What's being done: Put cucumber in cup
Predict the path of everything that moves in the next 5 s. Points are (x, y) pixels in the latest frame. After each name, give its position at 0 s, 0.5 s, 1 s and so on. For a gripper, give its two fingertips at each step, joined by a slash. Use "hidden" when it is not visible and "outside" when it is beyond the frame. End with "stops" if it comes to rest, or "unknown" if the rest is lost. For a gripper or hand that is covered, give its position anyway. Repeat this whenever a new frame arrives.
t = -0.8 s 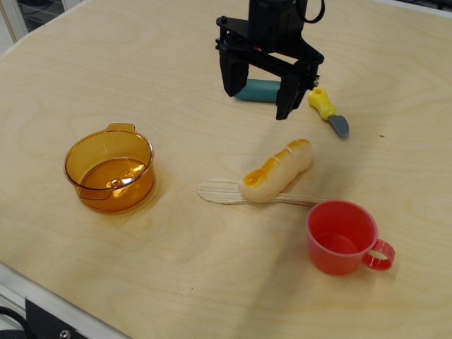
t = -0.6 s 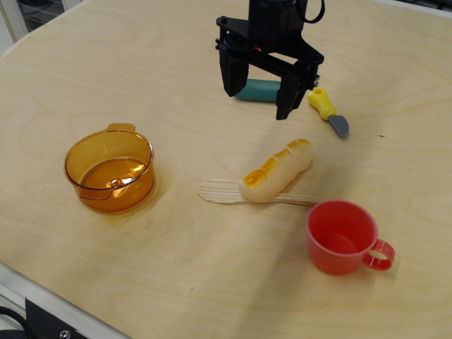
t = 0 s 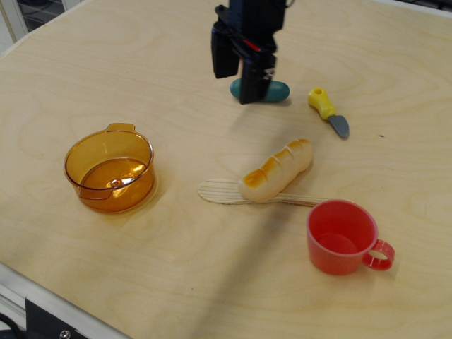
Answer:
green toy cucumber: (260, 90) (260, 90) (260, 90) (260, 90) (260, 90) (259, 92) (256, 84) (269, 84) (292, 101) (293, 149) (315, 190)
black robot gripper: (225, 76)/(251, 101) (240, 56)/(240, 82) (245, 59)/(241, 85) (244, 65)/(240, 91) (244, 71)/(240, 98) (244, 82)/(240, 103) (240, 79)/(236, 96) (250, 78)/(243, 95) (271, 90)/(259, 110) (271, 135)/(258, 156) (293, 172)/(279, 194)

